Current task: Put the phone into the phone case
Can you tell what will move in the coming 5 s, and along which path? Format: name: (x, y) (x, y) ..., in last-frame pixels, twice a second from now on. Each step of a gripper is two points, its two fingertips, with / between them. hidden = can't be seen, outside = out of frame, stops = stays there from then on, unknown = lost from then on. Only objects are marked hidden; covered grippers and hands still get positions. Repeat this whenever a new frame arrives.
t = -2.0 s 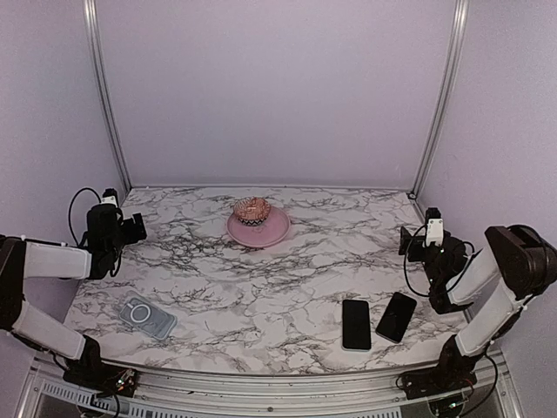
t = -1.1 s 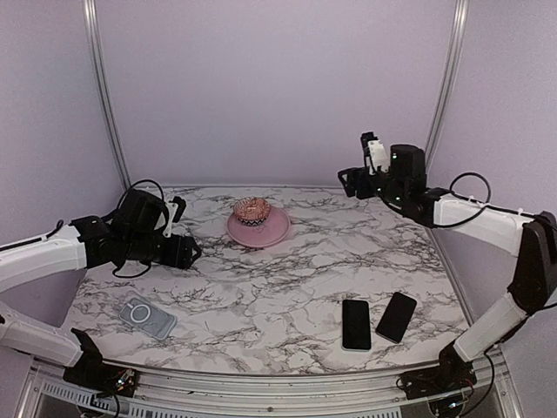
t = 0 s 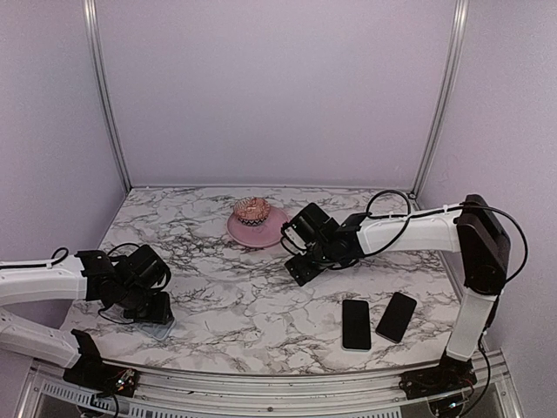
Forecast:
clear phone case with white ring: (145, 316) (146, 316) (157, 289) (180, 231) (204, 175) (225, 173) (269, 265) (285, 300) stops
robot's left gripper: (158, 316)/(171, 317) (154, 321)/(166, 323) (163, 322)/(164, 322) (177, 220)/(177, 219) (226, 155)/(226, 155) (224, 158)/(230, 155) (180, 204)/(215, 208) (212, 272)/(229, 281) (238, 304)/(250, 313) (229, 265)/(258, 286) (226, 262)/(255, 284)
robot's right gripper: (292, 274)/(315, 257) (292, 275)/(315, 257) (292, 275)/(315, 257) (259, 250)/(286, 222) (210, 195)/(235, 171) (237, 173)/(239, 171) (286, 250)/(287, 248) (298, 289)/(306, 285) (313, 273)/(331, 265) (339, 311)/(372, 307) (335, 322)/(360, 318)

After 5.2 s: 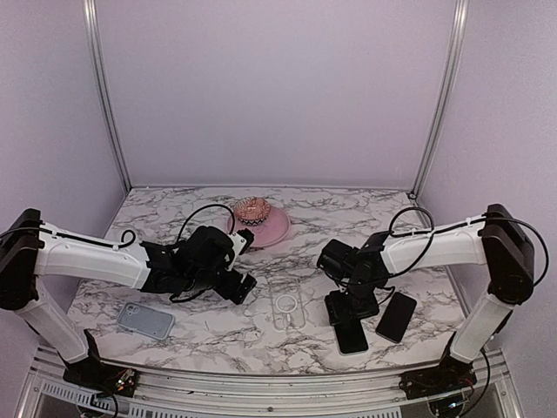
black phone with silver edge: (348, 329) (321, 289) (296, 224) (280, 205) (262, 209) (276, 208) (267, 218) (252, 232) (254, 235) (267, 195) (283, 138)
robot's left gripper: (226, 262)/(255, 284) (247, 261)/(268, 276) (274, 226)/(293, 245) (279, 213)/(281, 215) (250, 215)/(252, 219) (265, 216)/(265, 222) (247, 213)/(249, 217) (235, 239)/(236, 243) (236, 240)/(237, 244) (219, 188)/(232, 235) (263, 140)/(263, 170)
robot's right gripper: (331, 323)/(357, 318) (308, 285)/(332, 285) (283, 198)/(306, 204) (276, 184)/(298, 190) (342, 167)/(355, 154) (339, 231)/(329, 182) (324, 199)/(334, 154) (280, 234)/(279, 207) (276, 231)/(274, 222) (295, 200)/(295, 198) (316, 157)/(315, 153)

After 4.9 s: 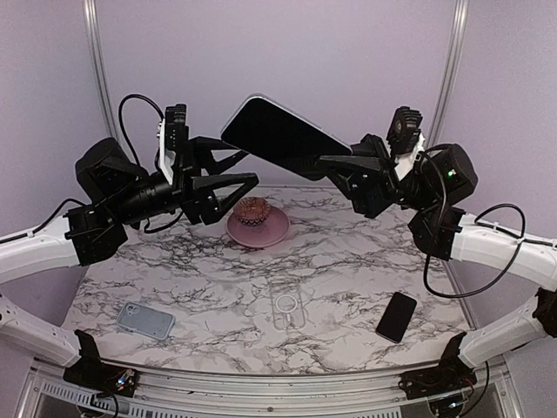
black phone with silver edge: (285, 138) (279, 138) (278, 173) (273, 244) (285, 261) (311, 269) (310, 286) (318, 283) (315, 275) (298, 261) (282, 285)
robot's left gripper: (250, 147)/(256, 177) (264, 144)/(264, 149) (267, 176)/(268, 178) (264, 241)/(265, 244) (259, 237)/(269, 262) (245, 273)/(255, 281) (265, 288)/(271, 294) (259, 294)/(265, 300) (266, 309)/(271, 316) (252, 285)/(261, 294) (224, 265)/(236, 274)
robot's right gripper: (318, 158)/(317, 155) (309, 160)/(308, 157) (309, 185)/(311, 147) (284, 238)/(283, 205) (283, 245)/(283, 242) (313, 248)/(314, 247) (315, 268)/(317, 268) (322, 265)/(324, 264) (316, 255)/(318, 254) (311, 238)/(312, 236) (287, 268)/(287, 265)

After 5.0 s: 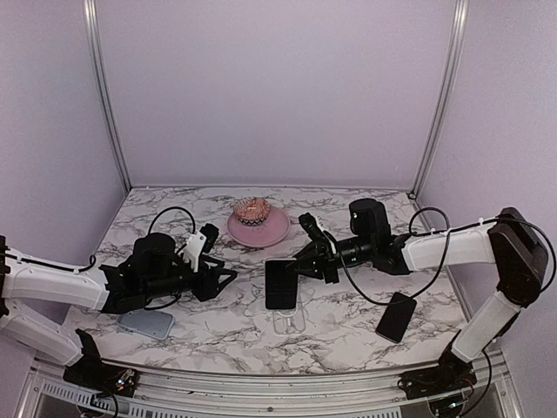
black phone with silver edge: (281, 284) (286, 299) (288, 306) stops
robot's left gripper: (224, 265)/(236, 274) (238, 269)/(249, 279) (242, 272)/(252, 282) (243, 273)/(253, 284) (244, 276)/(254, 287) (244, 281)/(254, 292) (256, 303)/(264, 317) (264, 323)/(267, 335) (268, 324)/(271, 335) (265, 305)/(267, 309) (268, 310)/(272, 318)
robot's right gripper: (287, 268)/(287, 265) (290, 283)/(289, 280) (292, 287)/(291, 285) (293, 288)/(292, 282) (294, 291)/(295, 282) (296, 294)/(300, 283) (302, 289)/(313, 276) (301, 327)/(309, 322) (301, 320)/(305, 318) (311, 306)/(323, 300) (303, 302)/(316, 296)

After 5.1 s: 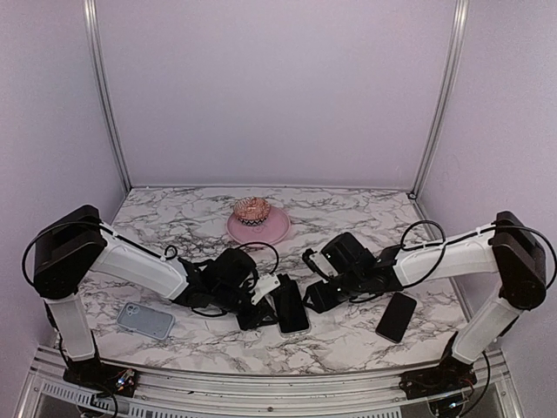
clear phone case with white ring: (290, 308) (298, 307) (298, 307) (298, 307) (297, 299) (296, 278) (292, 275) (286, 295) (297, 305) (300, 307) (301, 307)
black phone with silver edge: (290, 307) (298, 307) (298, 307) (298, 307) (297, 298) (296, 278) (292, 274) (286, 295) (297, 305) (300, 307) (301, 307)
robot's left gripper: (273, 314)/(276, 322) (277, 289)/(283, 300) (233, 261)/(250, 271) (233, 262)/(250, 272) (246, 265)/(264, 274) (267, 258)/(281, 261) (278, 262)/(284, 263) (278, 285)/(281, 286) (294, 292)/(296, 296) (297, 292)/(299, 299) (299, 297)/(303, 306)
robot's right gripper: (304, 301)/(319, 295) (305, 294)/(334, 280) (287, 319)/(315, 301) (288, 322)/(311, 306) (292, 321)/(314, 303) (288, 298)/(309, 279) (282, 293)/(302, 272) (279, 299)/(302, 274) (300, 272)/(311, 257) (294, 276)/(306, 268) (300, 275)/(313, 267)

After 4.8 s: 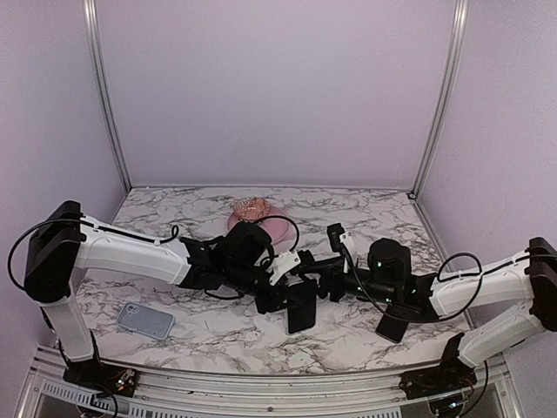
clear phone case with white ring: (301, 307) (300, 307) (297, 303) (294, 303) (291, 292) (289, 282) (287, 279) (303, 239) (317, 255) (327, 267) (327, 268)
black phone with silver edge: (301, 307) (300, 307) (297, 303) (294, 303) (291, 292) (289, 282) (287, 279) (303, 239) (317, 254) (327, 267) (327, 267)
robot's left gripper: (297, 296)/(300, 304) (301, 301)/(302, 304) (296, 292)/(296, 295) (293, 298)/(294, 301) (295, 278)/(296, 292) (292, 278)/(293, 281) (290, 273)/(291, 276) (262, 223)/(284, 250) (226, 216)/(256, 232) (219, 228)/(250, 241) (202, 272)/(227, 280)
robot's right gripper: (299, 274)/(312, 267) (305, 280)/(319, 266) (314, 296)/(313, 267) (301, 291)/(300, 287) (300, 279)/(300, 275) (307, 280)/(304, 254) (298, 293)/(298, 291) (313, 264)/(313, 262) (325, 267)/(326, 268) (335, 277)/(338, 279) (345, 266)/(353, 267)

